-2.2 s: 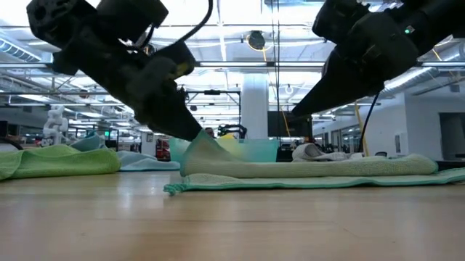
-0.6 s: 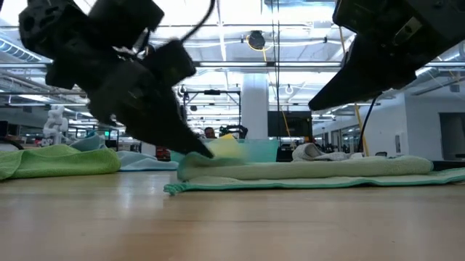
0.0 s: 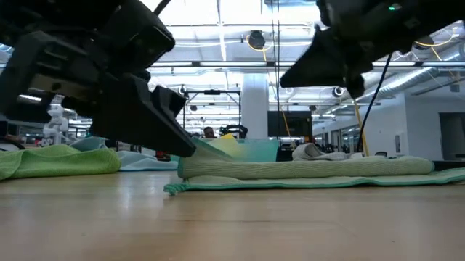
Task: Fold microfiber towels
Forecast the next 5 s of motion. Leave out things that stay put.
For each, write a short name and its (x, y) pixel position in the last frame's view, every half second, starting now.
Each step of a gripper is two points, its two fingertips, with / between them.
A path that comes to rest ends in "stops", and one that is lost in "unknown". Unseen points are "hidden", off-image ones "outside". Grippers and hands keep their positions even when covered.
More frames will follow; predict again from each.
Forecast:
pale green towel with teal trim: (314, 173) (314, 173) (314, 173) (314, 173) (314, 173) (320, 174) (321, 175) (321, 175) (323, 175) (326, 176) (327, 176)
robot's left gripper: (192, 152)/(189, 152) (188, 126)/(187, 126) (203, 170)/(201, 170) (191, 131)/(188, 131) (200, 183)/(199, 184) (194, 193)/(193, 194) (188, 199)/(186, 201) stops
robot's right gripper: (278, 82)/(278, 82) (266, 100)/(266, 100) (266, 116)/(266, 116) (260, 130)/(260, 130) (285, 160)/(285, 160) (337, 176)/(337, 176) (361, 151)/(361, 152) (347, 152)/(347, 152) (373, 163)/(373, 163) (443, 172)/(443, 172) outside

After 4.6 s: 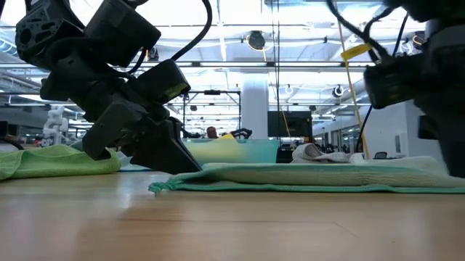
pale green towel with teal trim: (327, 176) (327, 176) (323, 176) (317, 176) (315, 176) (315, 176) (311, 176) (313, 172) (320, 165) (322, 165) (326, 165)
robot's left gripper: (187, 200)/(186, 201) (188, 200)/(187, 201) (188, 199)/(187, 200) (176, 135)/(175, 135) (207, 96)/(207, 95) (249, 92)/(249, 91) (316, 78)/(318, 77) (430, 55)/outside (424, 74)/outside (422, 80)/outside (431, 97)/outside
robot's right gripper: outside outside (448, 125)/(448, 125) outside outside outside outside outside (438, 107)/(436, 107) outside outside

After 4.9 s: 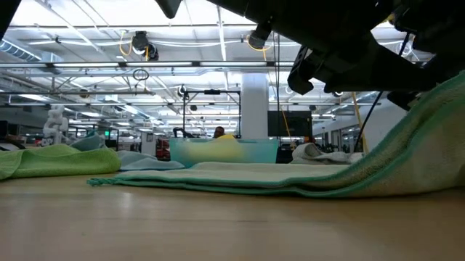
pale green towel with teal trim: (325, 165) (327, 165) (330, 161) (328, 141) (325, 124) (320, 117) (314, 114) (307, 120) (305, 130) (306, 139) (307, 145)
robot's left gripper: (435, 82)/outside (444, 106)/outside outside (454, 64)/(456, 64) (389, 18)/(391, 18) (362, 7)/(363, 7) (352, 8)/(353, 8) (313, 48)/(314, 48) (296, 52)/(298, 52) (286, 80)/(287, 80) (283, 85)/(284, 85)
robot's right gripper: outside outside outside outside outside outside outside outside outside outside outside/(452, 88)

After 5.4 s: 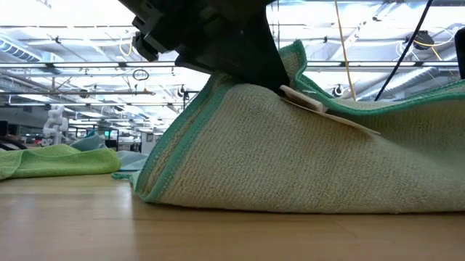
pale green towel with teal trim: (307, 145) (308, 150) (309, 149) (307, 143) (302, 111) (300, 79) (308, 74) (317, 70) (315, 76) (310, 94) (305, 118)
robot's left gripper: (282, 86)/(284, 85) (284, 96)/(286, 96) (285, 99)/(286, 99) (278, 92)/(280, 92) (265, 56)/(267, 56) outside outside outside outside outside (241, 65)/(241, 64)
robot's right gripper: outside outside/(432, 121) (458, 101)/(408, 92) (455, 84)/(434, 84) (462, 29)/(460, 30) outside outside outside outside outside (364, 52)/(364, 53)

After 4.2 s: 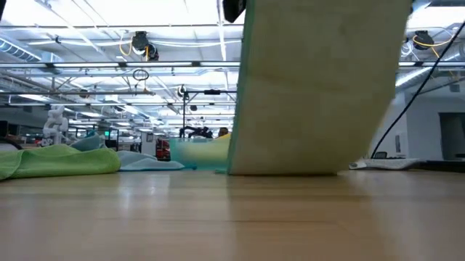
pale green towel with teal trim: (314, 80) (308, 104) (302, 128) (297, 149) (292, 157) (287, 165) (288, 167) (288, 168) (283, 168) stops
robot's left gripper: outside (266, 4)/(266, 3) (244, 84)/(244, 84) (236, 114)/(237, 114) (238, 143)/(239, 143) (231, 148)/(234, 148) (230, 126)/(242, 123) (246, 124)/(252, 123) (245, 166)/(248, 168) (271, 100)/(272, 99) (245, 160)/(246, 161)
robot's right gripper: outside (415, 6)/(414, 7) (341, 84)/(340, 84) (324, 115)/(324, 115) (318, 142)/(318, 142) (316, 151)/(316, 153) (322, 109)/(321, 116) (295, 93)/(293, 97) (289, 148)/(289, 148) (288, 133)/(288, 134) (274, 130)/(274, 132)

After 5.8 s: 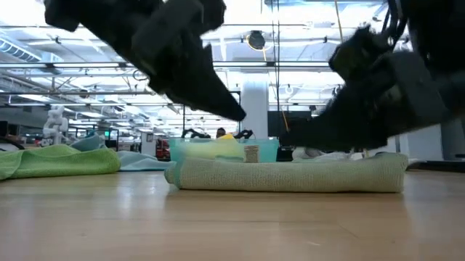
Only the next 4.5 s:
pale green towel with teal trim: (287, 173) (289, 175) (290, 175) (290, 174) (291, 174) (291, 174) (289, 173) (284, 173) (249, 175) (238, 181)
robot's left gripper: (242, 118)/(243, 118) (229, 181)/(230, 182) (249, 108)/(250, 106) (318, 47)/(334, 33) (400, 116)/(454, 116) (379, 153)/(418, 167) (378, 175)/(398, 184) (397, 181)/(398, 183) (268, 212)/(266, 214) (324, 120)/(340, 137)
robot's right gripper: (282, 138)/(281, 139) (301, 174)/(300, 174) (310, 100)/(308, 103) (387, 127)/(384, 128) (413, 136)/(409, 137) (416, 123)/(411, 125) (401, 100)/(397, 103) (399, 108)/(390, 110) (455, 102)/(397, 111) (456, 121)/(390, 120)

